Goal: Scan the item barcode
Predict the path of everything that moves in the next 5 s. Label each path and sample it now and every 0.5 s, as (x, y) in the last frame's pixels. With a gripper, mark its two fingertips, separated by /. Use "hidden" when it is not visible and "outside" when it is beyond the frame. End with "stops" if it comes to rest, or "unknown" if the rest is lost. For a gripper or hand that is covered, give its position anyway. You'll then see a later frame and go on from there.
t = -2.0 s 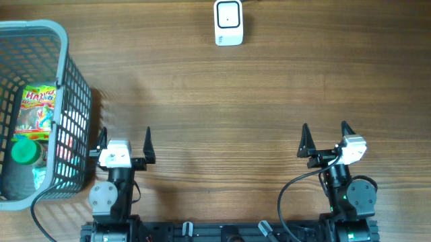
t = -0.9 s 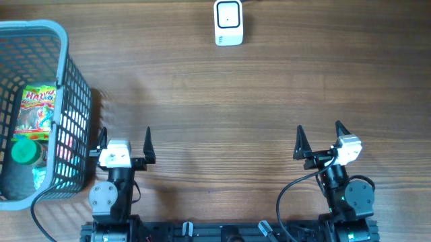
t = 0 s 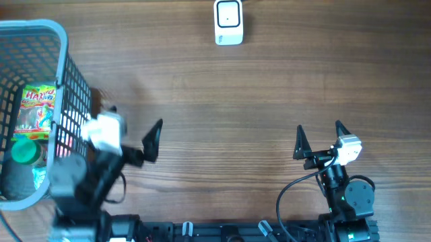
small jar with green lid: (29, 153) hidden (29, 153) (29, 152) (29, 150) (29, 149) hidden (171, 75) (242, 120) (242, 124) (242, 124)
robot's left gripper: (118, 110)/(158, 122) (86, 91)/(129, 80) outside (25, 167)/(17, 136) (41, 168)/(29, 140) (42, 172)/(33, 151) outside (152, 81)/(170, 62) (232, 119)/(251, 116) (187, 46)/(230, 31) (2, 138)/(4, 95)

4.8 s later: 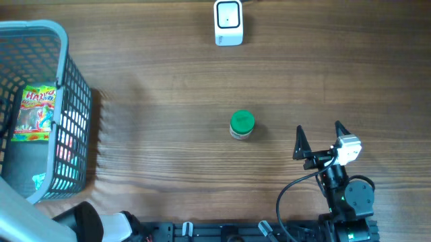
small pink packet: (65, 147) (65, 147) (26, 116) (83, 113) (198, 130) (205, 135) stops
green Haribo candy bag: (35, 113) (35, 113) (35, 113) (35, 113) (35, 113) (35, 113) (33, 111) (22, 99) (11, 87) (54, 83) (150, 99)
white sachet: (73, 124) (73, 124) (73, 124) (73, 124) (73, 124) hidden (72, 124) (70, 127) (67, 130) (65, 131) hidden
robot's left gripper: outside (48, 155)/(58, 124) (48, 136)/(48, 135) (102, 80)/(102, 80) (202, 124)/(205, 123) (31, 84)/(65, 41) (2, 123)/(9, 87) (34, 130)/(45, 102) (42, 122)/(42, 122) outside (154, 120)/(154, 120)

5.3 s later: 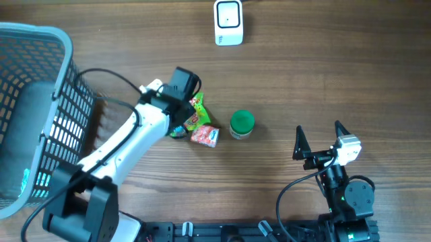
white sachet: (65, 131) (65, 131) (65, 131) hidden hidden hidden hidden (223, 86) (226, 96) (248, 97) (246, 95)
robot's left gripper: (167, 122)/(181, 111) (26, 118)/(39, 69) (13, 136)/(23, 99) (54, 149)/(67, 118) (65, 147)/(79, 118) (60, 141)/(69, 125) (40, 91)/(52, 67) (211, 72)/(233, 66) (217, 98)/(236, 94) (242, 103)/(270, 100) (124, 100)/(165, 81)

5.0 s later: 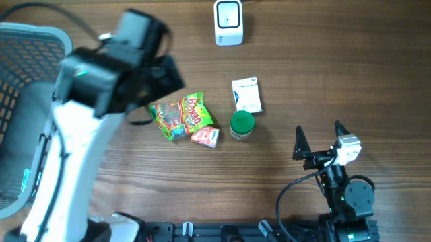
teal wipes pack: (42, 180) (42, 180) hidden hidden hidden (54, 137) (208, 69) (294, 103) (299, 133) stops
robot's left gripper: (136, 97)/(177, 81) outside (19, 202)/(27, 173) (34, 182)/(46, 153) (40, 184)/(48, 165) (13, 126)/(13, 126) (215, 74)/(216, 74) (291, 104)/(292, 104) (283, 114)/(294, 117) (244, 82)/(258, 87) (53, 11)/outside

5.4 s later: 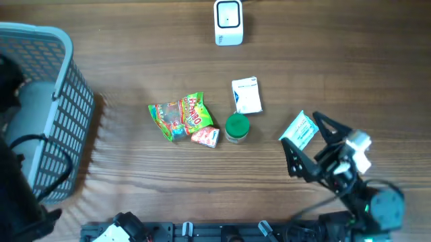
teal wipes pack: (299, 133) (299, 133) (300, 134) (297, 134) (269, 113) (247, 94) (246, 82) (246, 73) (241, 52) hidden hidden
robot's left gripper: outside outside outside outside outside/(27, 190) outside/(73, 210) (9, 214)/(96, 237) (100, 131)/(141, 130) (110, 139)/(148, 138) stops
robot's right gripper: (285, 137)/(313, 113) (272, 81)/(293, 87) (287, 121)/(303, 132) (299, 123)/(301, 124) (257, 82)/(260, 83) (244, 90)/(244, 92) (243, 77)/(243, 78) (243, 74)/(243, 74) (239, 55)/(241, 54) (241, 7)/(244, 5) (224, 4)/(227, 2)

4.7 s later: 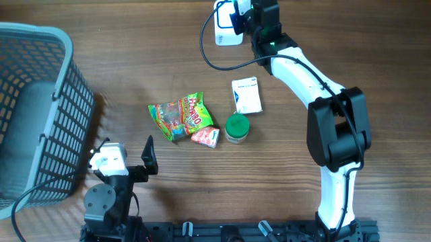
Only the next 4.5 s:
small jar with green lid: (237, 128) (237, 128) (237, 128) (237, 128) (237, 128) (237, 128) (237, 128) (237, 127) (239, 124) (246, 123)
robot's right gripper: (237, 0)/outside (225, 10)/(228, 8) (337, 10)/(341, 9) outside (340, 37)/(362, 60) (236, 94)/(260, 121) (231, 112)/(242, 141) (229, 122)/(240, 146) (229, 123)/(252, 122) (221, 95)/(255, 97)

